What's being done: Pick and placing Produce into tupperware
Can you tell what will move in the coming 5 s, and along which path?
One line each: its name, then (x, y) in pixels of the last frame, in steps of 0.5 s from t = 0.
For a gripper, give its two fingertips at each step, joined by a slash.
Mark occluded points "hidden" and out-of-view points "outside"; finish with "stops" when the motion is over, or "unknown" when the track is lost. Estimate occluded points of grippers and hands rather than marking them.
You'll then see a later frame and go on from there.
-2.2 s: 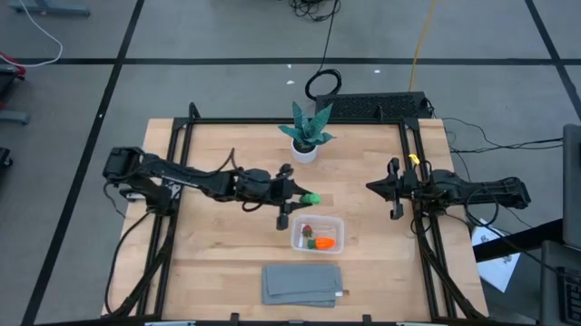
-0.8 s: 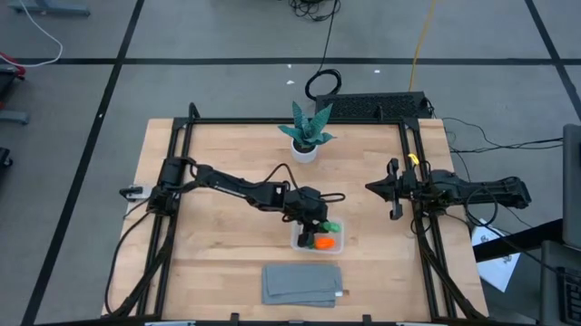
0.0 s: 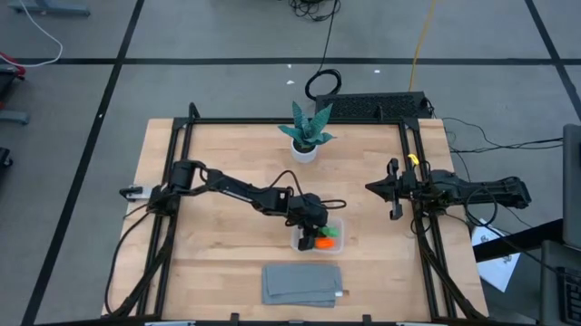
robot's left gripper: (326, 229)/(326, 236) (327, 231)/(325, 238) (327, 233)/(324, 242) (330, 230)/(326, 243) (324, 208)/(323, 212) (319, 203)/(319, 203) (320, 200)/(320, 200) (323, 210)/(323, 210) (331, 227)/(331, 227) stops

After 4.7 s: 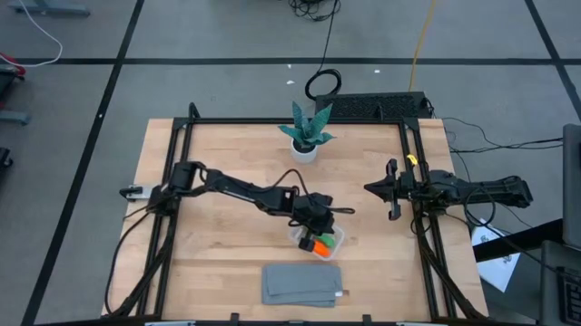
robot's left gripper: (333, 233)/(333, 233) (332, 218)/(332, 218) (323, 206)/(323, 206) (317, 210)/(317, 211) (313, 214)/(313, 214) (315, 206)/(315, 206) (308, 208)/(308, 208) (300, 207)/(300, 207) (299, 214)/(299, 214) stops

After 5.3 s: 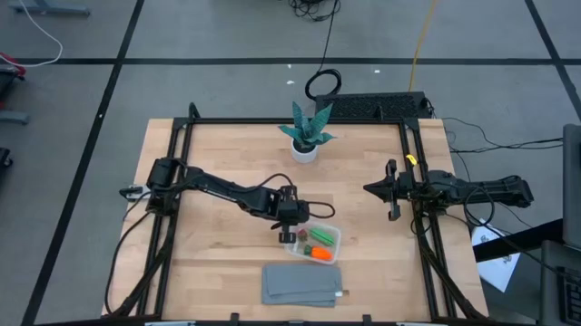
robot's left gripper: (300, 217)/(300, 217) (299, 221)/(299, 221) (299, 225)/(299, 225) (303, 208)/(303, 208) (291, 174)/(291, 174) (269, 161)/(269, 161) (240, 160)/(240, 160) (230, 178)/(230, 178) (230, 177)/(230, 177) (224, 185)/(224, 185) (225, 186)/(225, 186)

